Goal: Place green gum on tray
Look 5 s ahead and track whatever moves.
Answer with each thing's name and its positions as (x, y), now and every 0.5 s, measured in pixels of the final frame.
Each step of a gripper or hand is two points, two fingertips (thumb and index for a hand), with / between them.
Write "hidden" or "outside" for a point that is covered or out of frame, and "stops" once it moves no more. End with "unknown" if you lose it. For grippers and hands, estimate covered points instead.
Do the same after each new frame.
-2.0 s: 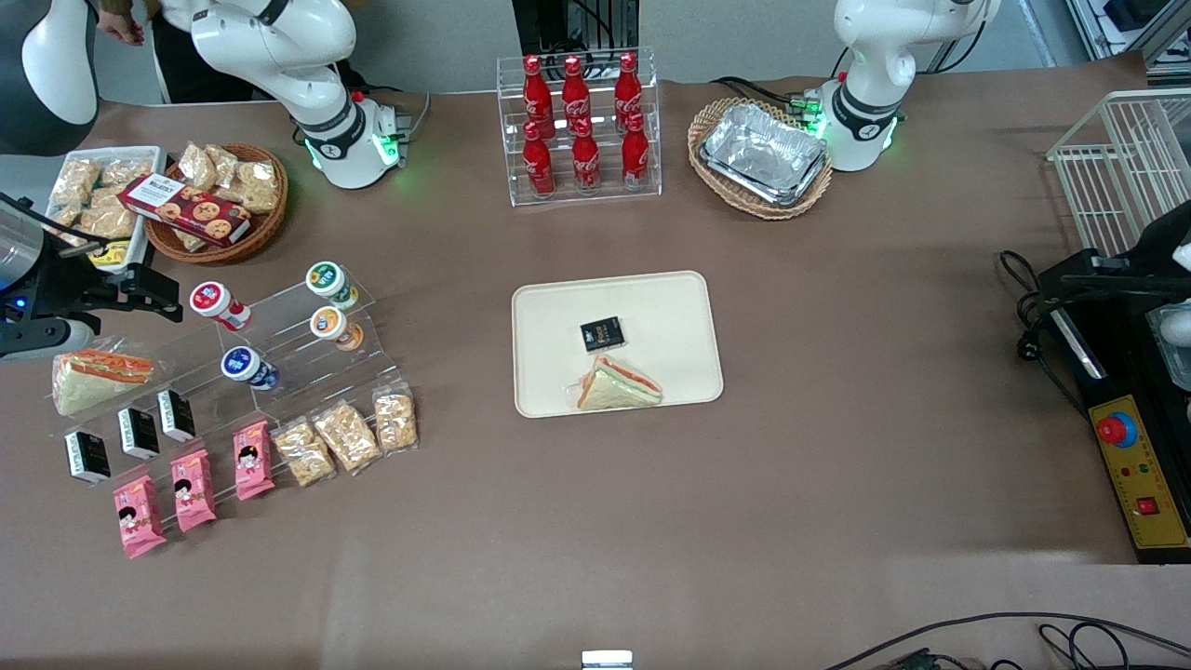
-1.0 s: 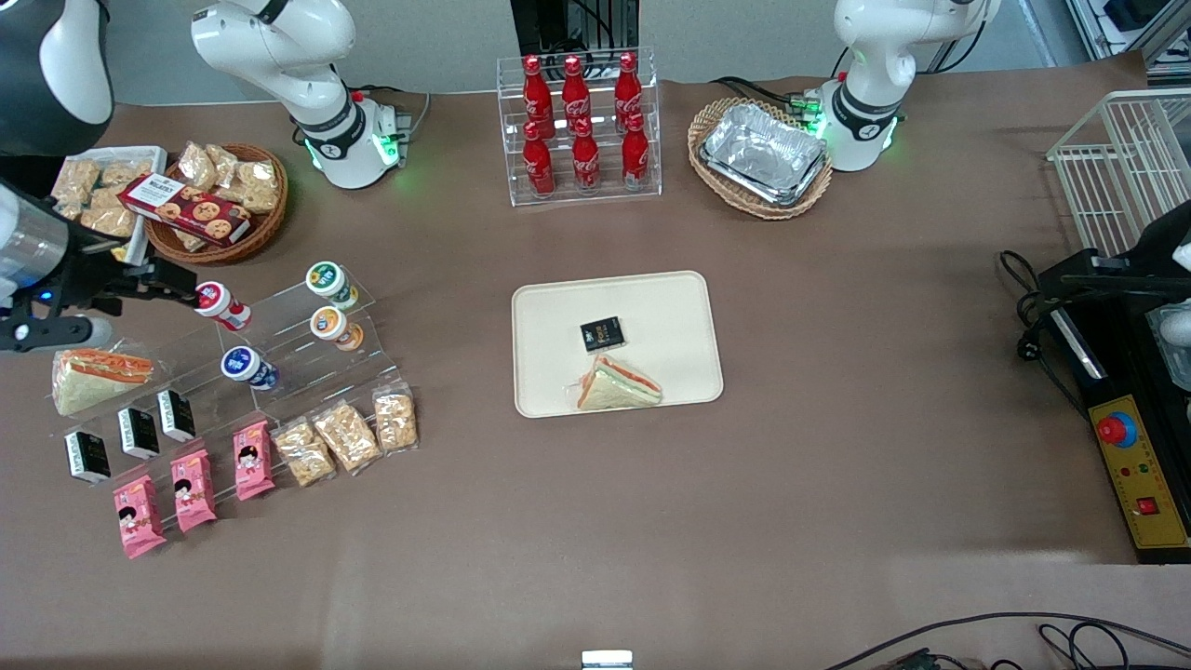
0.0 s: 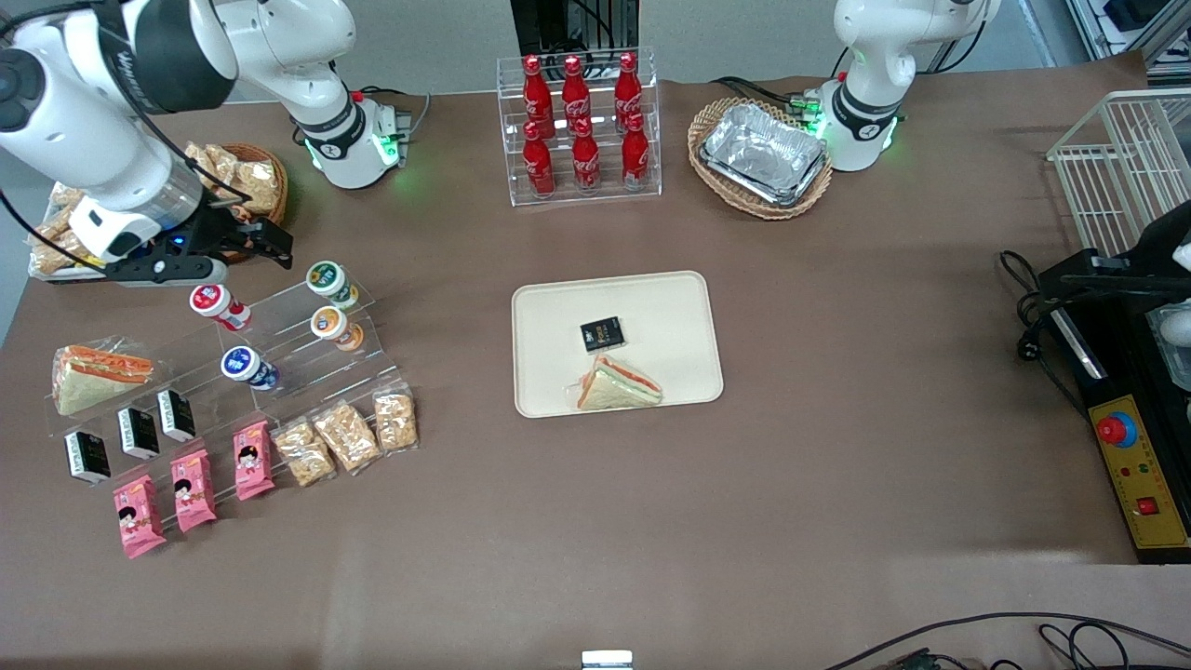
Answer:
green gum bottle: (331, 285) (331, 285) (331, 285) (331, 285) (331, 285) (331, 285) (328, 281) (321, 273) (309, 257) (295, 238) (370, 246)
gripper: (230, 266)/(288, 263) (272, 263)/(327, 265) (289, 271)/(341, 273) (301, 275)/(351, 276) (304, 275)/(352, 277) (315, 280)/(347, 281) (315, 280)/(347, 281) (307, 268)/(340, 269) (284, 247)/(319, 249) (272, 227)/(308, 227) (329, 225)/(366, 228)

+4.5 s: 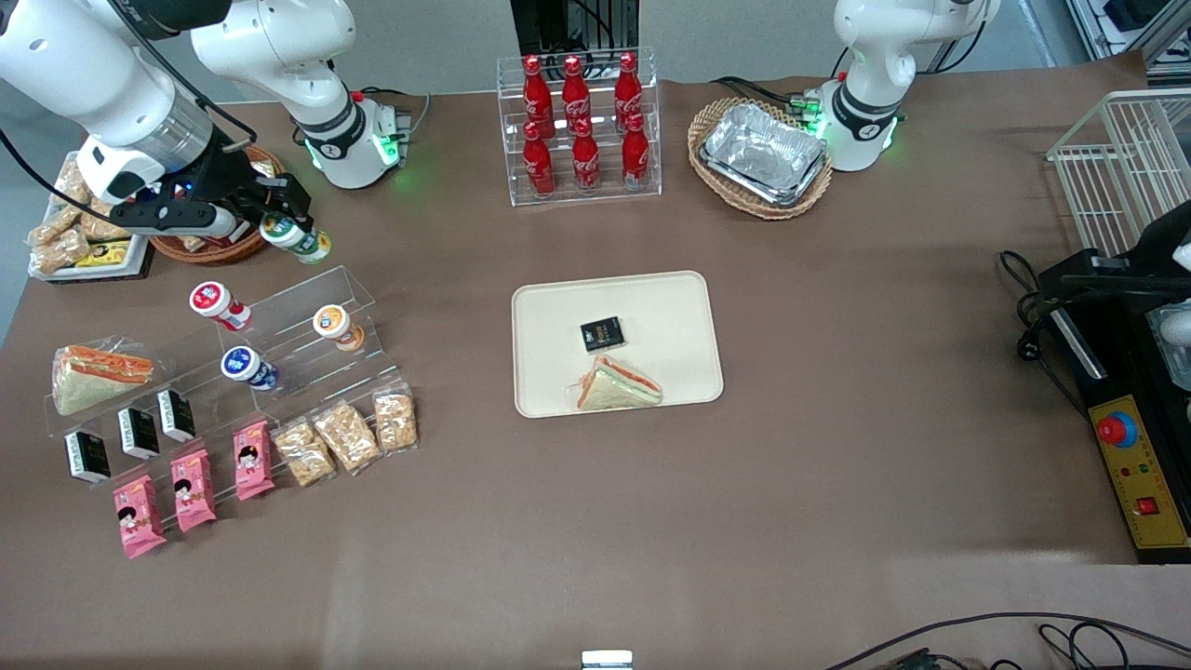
green gum bottle: (294, 236) (377, 247) (460, 257) (517, 285) (538, 304) stops
bystander's hand: outside outside outside outside outside (22, 73)/(22, 86) (37, 78)/(36, 89) (154, 63)/(150, 75) outside outside outside
gripper: (274, 227)/(311, 227) (339, 224)/(376, 229) (447, 241)/(480, 250) (503, 273)/(533, 283) (525, 292)/(552, 303) (530, 297)/(557, 308) (527, 302)/(554, 313) (529, 306)/(556, 317) (521, 301)/(562, 319) (520, 307)/(562, 324) (507, 298)/(553, 317)

